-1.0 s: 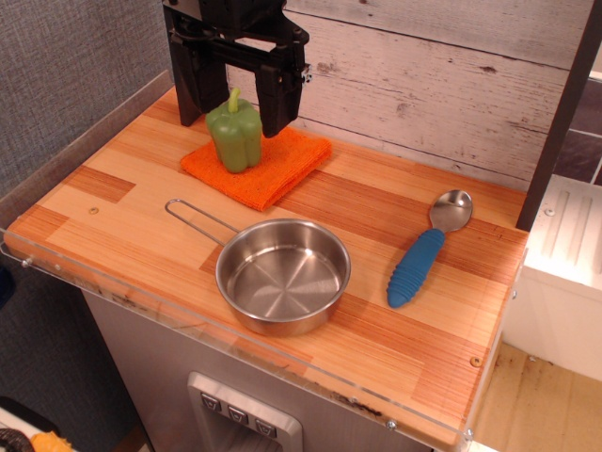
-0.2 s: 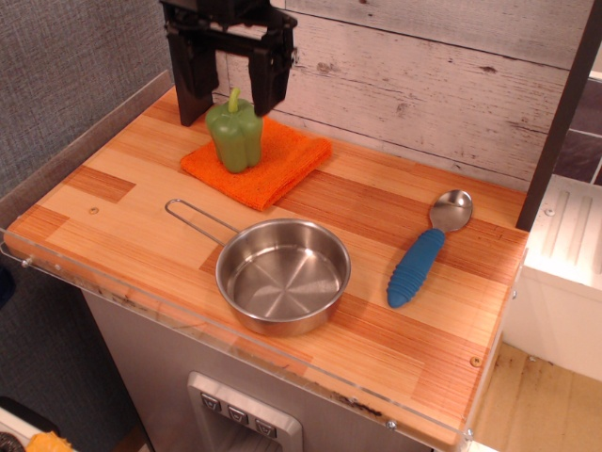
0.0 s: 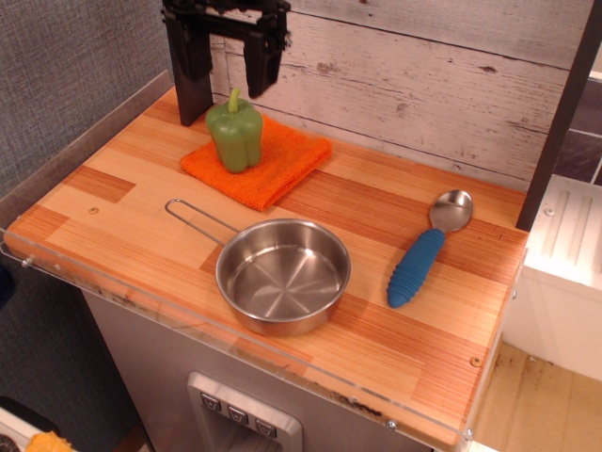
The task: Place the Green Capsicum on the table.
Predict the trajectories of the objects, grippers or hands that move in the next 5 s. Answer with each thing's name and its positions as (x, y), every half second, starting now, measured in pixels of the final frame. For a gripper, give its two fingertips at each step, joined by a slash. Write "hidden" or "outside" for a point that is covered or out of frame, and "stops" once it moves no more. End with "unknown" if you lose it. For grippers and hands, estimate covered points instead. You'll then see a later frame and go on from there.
green capsicum: (235, 135) (235, 135) (235, 135) (235, 135) (235, 136) (271, 121) (357, 140) (365, 159) (363, 179) stops
black robot gripper: (198, 77)/(257, 95) (191, 88)/(251, 105) (195, 100)/(251, 117) (207, 110)/(243, 120) (220, 113)/(233, 117) (256, 99)/(268, 103) (345, 117)/(358, 121) (352, 136)/(366, 142) (350, 154)/(364, 161) (338, 141)/(373, 155) (328, 105)/(389, 131)

